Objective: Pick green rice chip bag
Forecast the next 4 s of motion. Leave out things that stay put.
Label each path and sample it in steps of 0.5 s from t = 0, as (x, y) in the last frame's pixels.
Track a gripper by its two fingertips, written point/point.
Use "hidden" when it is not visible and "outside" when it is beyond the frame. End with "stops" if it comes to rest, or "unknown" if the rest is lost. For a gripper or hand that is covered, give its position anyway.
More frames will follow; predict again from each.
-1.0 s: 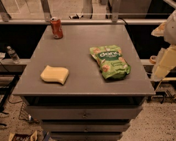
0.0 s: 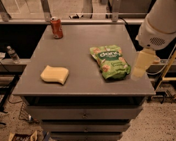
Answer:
green rice chip bag: (111, 62) (111, 62) (111, 62) (111, 62) (111, 62) (110, 63) (109, 66) (108, 66) (108, 62)
robot gripper: (135, 79)/(136, 39) (133, 76)/(138, 39) (124, 67)/(136, 38) (115, 60)/(132, 39) (109, 62)/(129, 46) (105, 65)/(125, 52) (101, 67)/(119, 57) (102, 66)/(113, 60) (105, 63)/(110, 59)

